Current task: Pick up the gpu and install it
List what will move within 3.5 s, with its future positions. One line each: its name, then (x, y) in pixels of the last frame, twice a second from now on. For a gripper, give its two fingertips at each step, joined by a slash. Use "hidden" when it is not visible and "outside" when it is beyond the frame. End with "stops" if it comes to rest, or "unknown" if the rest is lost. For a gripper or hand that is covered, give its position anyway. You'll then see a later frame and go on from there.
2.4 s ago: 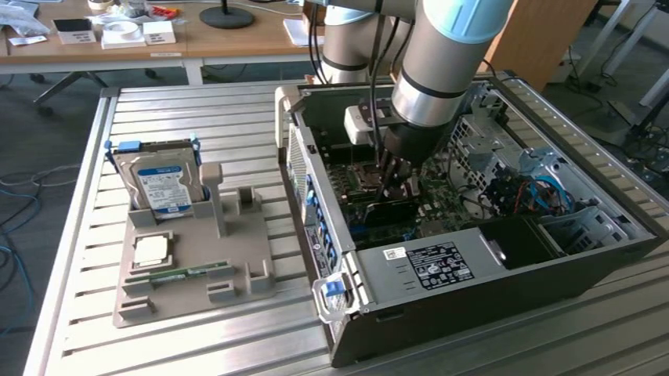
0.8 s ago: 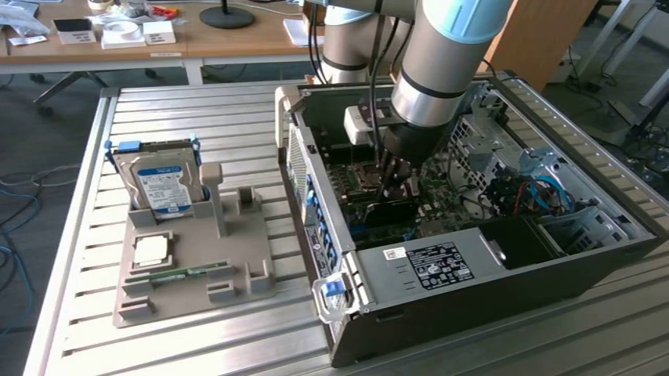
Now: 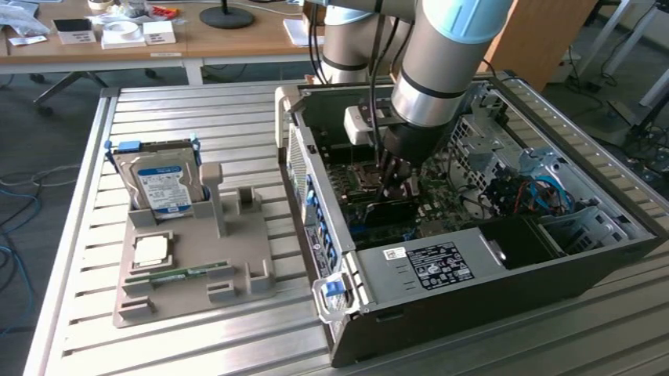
gripper: (383, 199)/(383, 199) (384, 195)/(384, 195) (385, 190)/(386, 190) (387, 184)/(387, 184) (389, 179)/(389, 179) (390, 174)/(390, 174) stops

